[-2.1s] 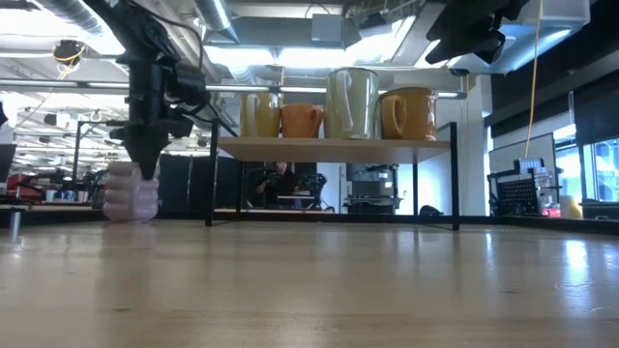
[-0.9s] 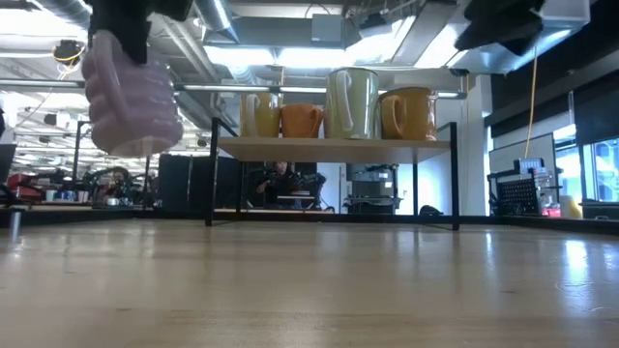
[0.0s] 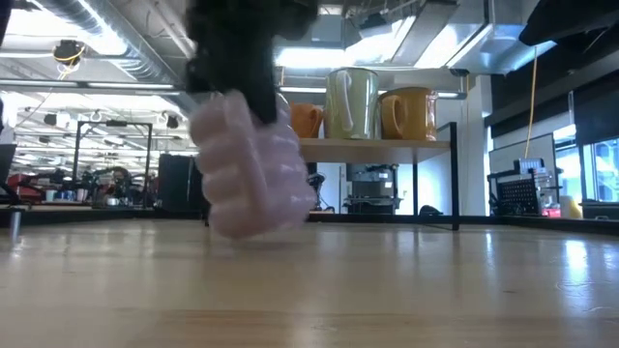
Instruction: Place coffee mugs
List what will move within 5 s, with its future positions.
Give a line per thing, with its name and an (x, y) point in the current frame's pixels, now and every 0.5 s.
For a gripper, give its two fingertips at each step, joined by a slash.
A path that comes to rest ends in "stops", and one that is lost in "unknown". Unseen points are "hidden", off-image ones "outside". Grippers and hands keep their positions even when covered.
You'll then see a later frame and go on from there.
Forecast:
pink ribbed mug: (252, 165) (271, 178) (274, 180) (274, 180) (274, 180) (274, 180) (274, 180) (279, 180) stops
robot's left gripper: (266, 127)/(268, 124) (288, 143)/(292, 140) (283, 128)/(295, 115) outside (201, 45)/(200, 3) (219, 144)/(210, 128) (262, 167)/(261, 157) (290, 150)/(291, 147) (311, 53)/(311, 53) outside (291, 78)/(295, 43)
robot's right gripper: (555, 1)/(530, 40) (553, 3)/(529, 41) (559, 3)/(534, 42) outside/(534, 40) (555, 1)/(530, 40) (535, 4)/(519, 41) (530, 4)/(515, 41) (533, 4)/(518, 41) (533, 5)/(518, 42) (525, 6)/(512, 41) (525, 8)/(512, 43)

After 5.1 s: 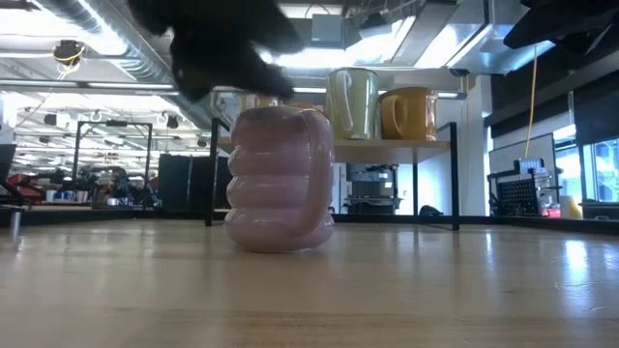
pink ribbed mug: (280, 180) (287, 182) (294, 183) (299, 142) (303, 89) (303, 49) (302, 41) (307, 30) (305, 51) (300, 89) (302, 95)
robot's left gripper: (294, 93)/(301, 56) (309, 180)/(329, 161) (335, 173)/(360, 157) (347, 174)/(352, 170) (338, 58)/(341, 49) (316, 11)/(317, 1) (307, 1)/outside outside (317, 35)/(320, 30) (317, 67)/(320, 63) (320, 77)/(323, 74)
robot's right gripper: (525, 8)/(512, 43) (539, 6)/(522, 43) (547, 3)/(528, 42) (547, 3)/(529, 43) (548, 4)/(529, 43) (536, 6)/(520, 43) (514, 7)/(505, 41) (498, 8)/(493, 40) stops

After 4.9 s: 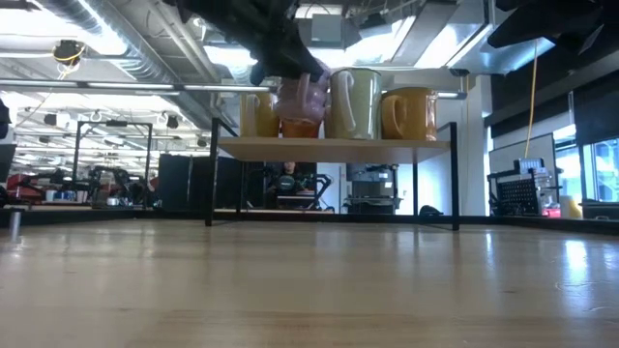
pink ribbed mug: (303, 91) (301, 105) (301, 108) stops
robot's left gripper: (318, 75)/(321, 72) (316, 91)/(318, 88) (316, 94)/(319, 91) (322, 99)/(326, 93) (310, 99)/(316, 91) (291, 77)/(296, 67) (266, 8)/outside outside outside outside outside
robot's right gripper: (499, 11)/(494, 43) (498, 10)/(493, 42) (495, 10)/(491, 41) (493, 7)/(490, 39) (496, 3)/(491, 36) (496, 2)/(491, 36) (497, 3)/(491, 36) (508, 4)/(498, 37) stops

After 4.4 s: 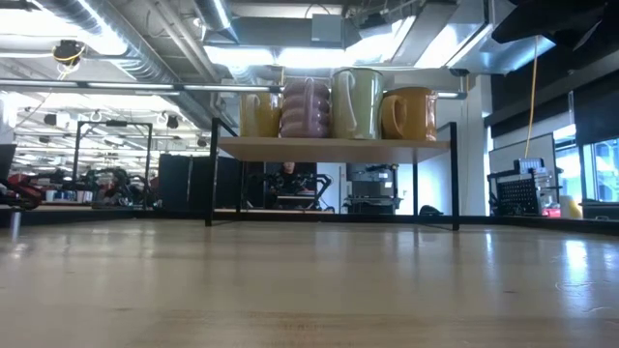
red mug with white handle: hidden hidden hidden hidden hidden hidden hidden (45, 108) (184, 147) (198, 159) (213, 170)
robot's left gripper: outside outside outside outside outside outside outside (89, 109)/(85, 108) (214, 151)/(213, 150) (230, 168)/(228, 166) (241, 116)/(238, 108)
robot's right gripper: (511, 5)/(500, 38) (510, 4)/(500, 38) (510, 2)/(499, 36) (509, 2)/(499, 36) (510, 2)/(499, 36) (506, 5)/(497, 38) (504, 6)/(495, 38) (499, 6)/(492, 37) (498, 7)/(492, 38) (504, 20)/(497, 49) (519, 21)/(509, 52)

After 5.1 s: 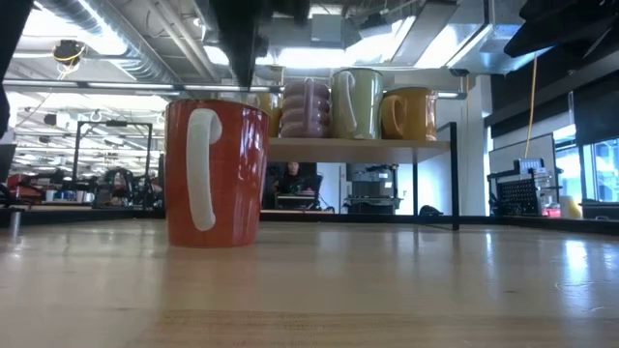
red mug with white handle: (216, 172) (216, 172) (216, 172) (216, 173) (216, 174) (216, 175) (225, 148) (248, 77) (267, 58) (258, 83) (257, 94)
robot's left gripper: (243, 92)/(240, 81) outside (191, 32)/(189, 3) (186, 144)/(193, 133) (232, 146)/(242, 138) (249, 161)/(261, 153) (256, 159)/(257, 158) (255, 18)/(254, 15) (284, 24)/(285, 23) (273, 53)/(274, 52) (281, 74)/(281, 73)
robot's right gripper: (523, 22)/(511, 52) (538, 25)/(522, 56) (543, 25)/(524, 55) (564, 21)/(540, 56) (564, 19)/(540, 54) (564, 19)/(539, 54) (564, 19)/(540, 54) (561, 19)/(538, 54) (509, 21)/(504, 52) (498, 25)/(498, 54) (494, 25)/(494, 54)

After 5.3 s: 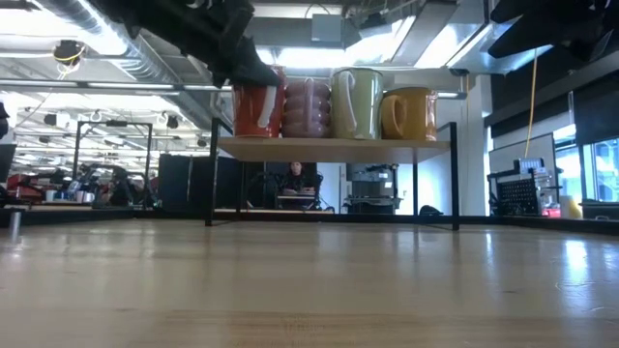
robot's left gripper: (280, 84)/(281, 83) (278, 87)/(279, 86) (276, 89)/(280, 87) (270, 89)/(275, 85) (244, 36)/(245, 23) outside (178, 3)/(178, 3) (180, 16)/(179, 15) (176, 60)/(175, 59) (173, 72)/(173, 71) (166, 65)/(165, 64)
robot's right gripper: (494, 23)/(494, 53) (496, 23)/(496, 53) (495, 22)/(495, 52) (494, 20)/(494, 50) (500, 19)/(499, 51) outside outside outside (480, 17)/(480, 18) (494, 40)/(494, 40) (497, 50)/(496, 51)

